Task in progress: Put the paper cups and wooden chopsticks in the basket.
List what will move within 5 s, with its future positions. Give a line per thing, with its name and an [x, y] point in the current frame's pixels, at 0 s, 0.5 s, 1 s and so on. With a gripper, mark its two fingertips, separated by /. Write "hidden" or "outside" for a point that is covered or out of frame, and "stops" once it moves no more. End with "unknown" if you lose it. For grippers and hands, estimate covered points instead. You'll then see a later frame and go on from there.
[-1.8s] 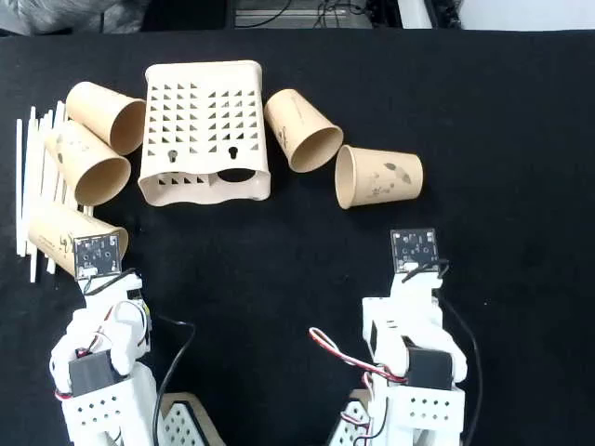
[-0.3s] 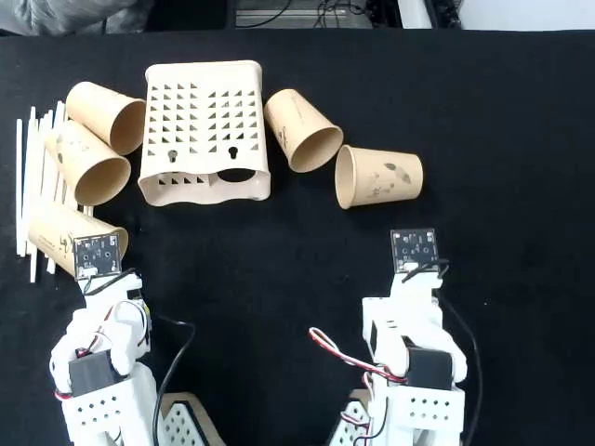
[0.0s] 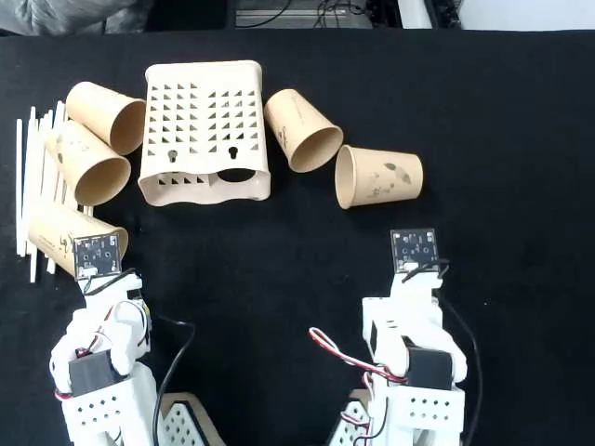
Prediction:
right gripper: [387, 303]/[394, 303] [387, 303]/[394, 303] [387, 303]/[394, 303] [387, 303]/[394, 303] [387, 303]/[394, 303] [319, 269]/[325, 266] [283, 243]/[297, 231] [247, 217]/[269, 196] [229, 205]/[254, 177] [233, 205]/[260, 177] [237, 195]/[264, 167]

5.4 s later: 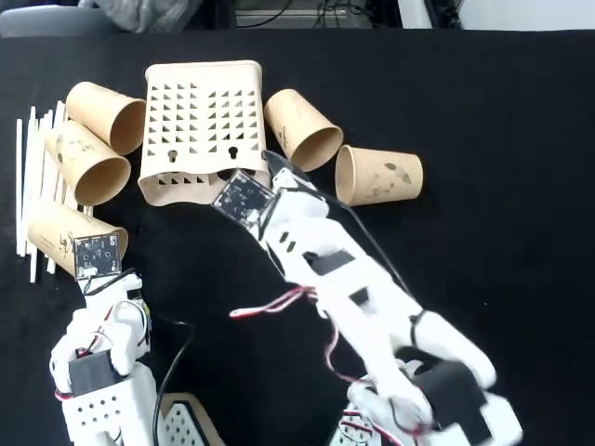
beige plastic basket: [205, 133] [205, 133] [198, 146] [191, 160] [201, 185] [211, 209] [221, 234] [220, 213] [218, 192] [218, 187] [219, 186]
brown paper cup: [109, 117] [109, 117] [96, 122] [84, 127] [90, 128] [97, 129] [104, 129] stops
brown paper cup: [87, 163] [87, 163] [69, 176] [51, 190] stops
brown paper cup: [76, 240] [76, 240] [69, 251] [62, 262] [64, 260] [67, 257] stops
right gripper: [236, 182]/[263, 151] [243, 177]/[266, 147] [247, 171]/[262, 152] [252, 165]/[258, 158] [256, 173]/[264, 163] [261, 180]/[271, 168] [265, 188]/[277, 174] [273, 173]/[283, 164] [280, 159]/[290, 154] [304, 164]/[319, 154] [330, 175]/[352, 158]

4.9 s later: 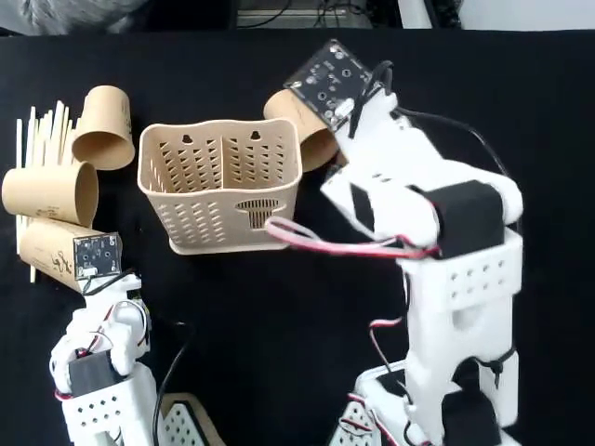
brown paper cup: [378, 177] [378, 177] [379, 177] [382, 177] [384, 178] [379, 178] [368, 187] [363, 228] [372, 245] [375, 246] [378, 244]
right gripper: [327, 173]/[348, 156] [339, 182]/[369, 165] [347, 187]/[386, 171] [340, 180]/[381, 163] [347, 184]/[377, 170] [362, 189]/[378, 180] [376, 195]/[384, 192] [389, 225]/[396, 222] [398, 240]/[406, 239] [400, 244]/[408, 243] [403, 244]/[411, 243]

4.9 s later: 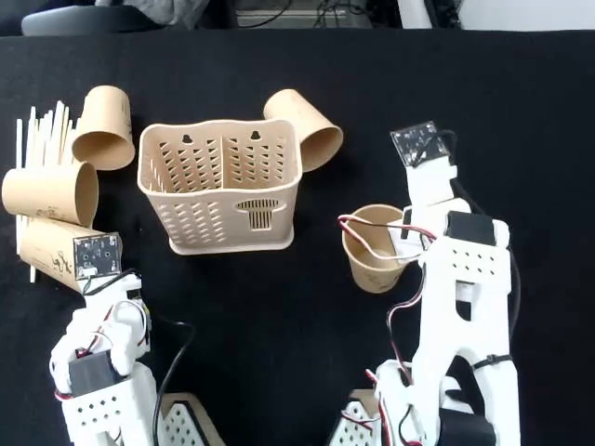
brown paper cup: [377, 247] [383, 232] [332, 183] [265, 153] [249, 131] [253, 143] [257, 164] stops
right gripper: [402, 247]/[409, 246] [411, 230]/[418, 229] [364, 166]/[379, 162] [300, 128]/[316, 122] [282, 124]/[292, 120] [285, 135]/[294, 132] [286, 150]/[301, 144] [361, 170]/[382, 161] [364, 171]/[389, 158] [345, 166]/[372, 150] [326, 161]/[355, 142]

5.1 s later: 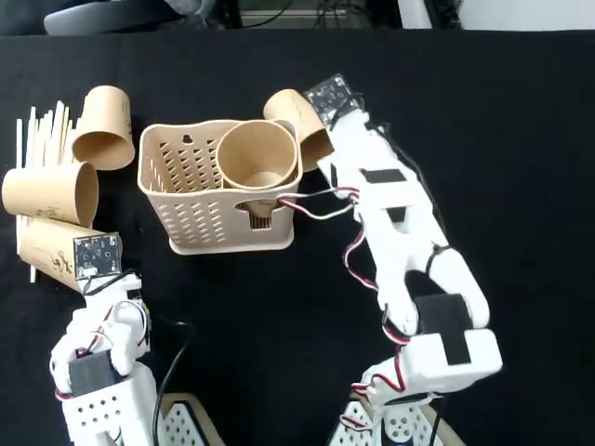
brown paper cup: [258, 168] [258, 168] [258, 168] [258, 172] [258, 182] stops
brown paper cup: [303, 130] [302, 134] [301, 139] [314, 154] [348, 169] [342, 153] [306, 134] [285, 152] [265, 169] [257, 176] [257, 176]
right gripper: [323, 160]/[351, 140] [322, 158]/[342, 144] [321, 156]/[334, 147] [333, 166]/[341, 162] [374, 169]/[382, 165] [377, 142]/[388, 138] [343, 111]/[360, 105] [313, 138]/[334, 127] [282, 164]/[309, 149] [289, 201]/[313, 186] [320, 245]/[338, 232]

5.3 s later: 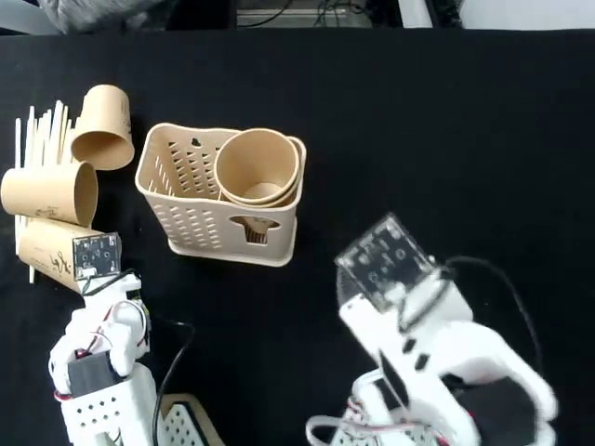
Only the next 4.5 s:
brown paper cup: [51, 193] [51, 193] [51, 193] [51, 193] [52, 192] [54, 186] [61, 173] stops
brown paper cup: [69, 255] [69, 255] [69, 254] [70, 254] [72, 252] [72, 248] [76, 249] [80, 234] [182, 208] [244, 192]
left gripper: [136, 303]/[128, 305] [136, 303]/[128, 305] [130, 290]/[112, 299] [121, 269]/[85, 291] [110, 256]/[71, 282] [74, 270]/[65, 276] [62, 272]/[55, 277] [61, 261]/[54, 266] [154, 218]/[146, 219] [209, 192]/[202, 191]
right gripper: [339, 271]/[353, 260] [359, 255]/[371, 246] [366, 249]/[377, 241] [365, 251]/[375, 243] stops

